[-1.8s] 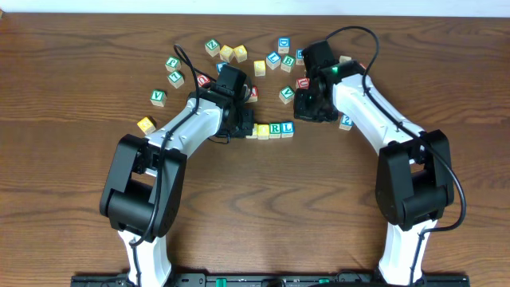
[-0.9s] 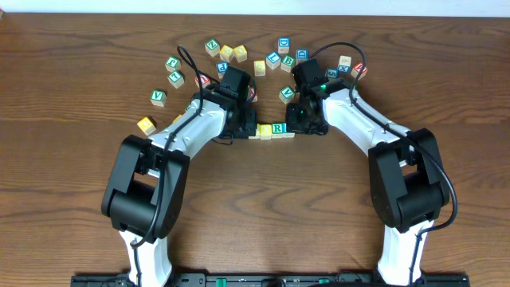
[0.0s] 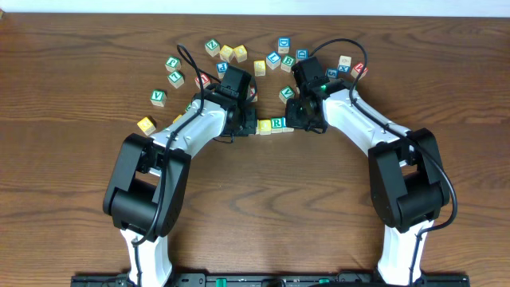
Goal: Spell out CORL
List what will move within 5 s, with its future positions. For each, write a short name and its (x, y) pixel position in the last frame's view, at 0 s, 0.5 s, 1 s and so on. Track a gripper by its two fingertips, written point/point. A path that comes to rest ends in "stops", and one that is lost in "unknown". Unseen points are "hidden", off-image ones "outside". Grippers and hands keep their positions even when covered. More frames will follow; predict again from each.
robot's left gripper: (246, 128)/(247, 128) (247, 128)/(248, 128) (247, 126)/(248, 126) (247, 127)/(248, 127) (243, 127)/(244, 127) (221, 124)/(223, 124) (174, 88)/(175, 88) (152, 80)/(154, 79) stops
robot's right gripper: (294, 122)/(295, 122) (296, 124)/(296, 124) (296, 124)/(298, 125) (297, 125)/(298, 125) (303, 125)/(304, 125) (317, 123)/(320, 124) (335, 92)/(343, 93) (290, 85)/(296, 86) (264, 102)/(270, 102) (258, 101)/(263, 101) (256, 106)/(256, 106)

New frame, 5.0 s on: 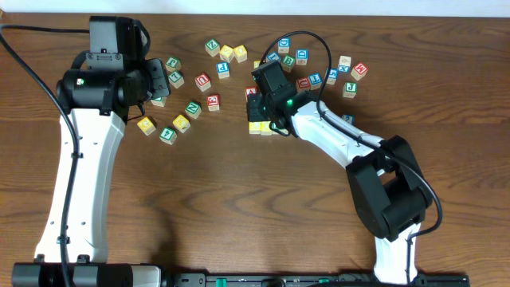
robot's right gripper: (256, 106)/(256, 106) (254, 109)/(254, 109) (255, 112)/(255, 112) (256, 113)/(256, 113) (256, 114)/(256, 114) (256, 115)/(256, 115) (254, 108)/(255, 108) (270, 100)/(270, 100) (272, 110)/(272, 110) (274, 112)/(274, 112) (275, 115)/(275, 115)

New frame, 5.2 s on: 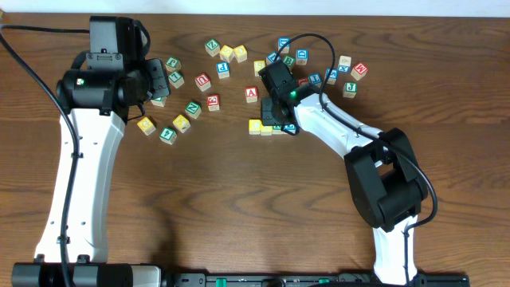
robot's left gripper: (152, 80)/(154, 80) (152, 80)/(154, 80) (152, 80)/(154, 80) (152, 80)/(154, 79) (152, 79)/(154, 79) (152, 80)/(154, 79) (152, 79)/(154, 79) (152, 79)/(154, 79) (137, 79)/(160, 74) (116, 80)/(160, 72) (114, 80)/(159, 72)
robot's right gripper: (275, 115)/(275, 115) (274, 115)/(274, 115) (277, 110)/(277, 110) (290, 107)/(290, 107) (288, 110)/(288, 110) (286, 113)/(286, 113) (285, 115)/(285, 115) (288, 110)/(288, 110) (310, 89)/(318, 90) (327, 89)/(367, 90) (345, 99)/(391, 101)

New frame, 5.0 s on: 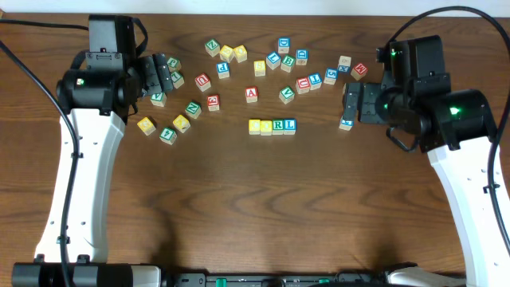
robot's left gripper: (114, 80)/(159, 72) (114, 80)/(159, 72) (114, 80)/(159, 72) (114, 81)/(159, 72) (114, 81)/(159, 73) (114, 81)/(159, 73) (114, 81)/(159, 73) (114, 81)/(159, 73) (89, 91)/(136, 76) (95, 154)/(138, 139) (108, 172)/(148, 158)
robot's right gripper: (345, 99)/(391, 101) (348, 107)/(395, 108) (373, 85)/(427, 85) (397, 113)/(449, 116) (381, 154)/(427, 156) (375, 162)/(418, 163) stops

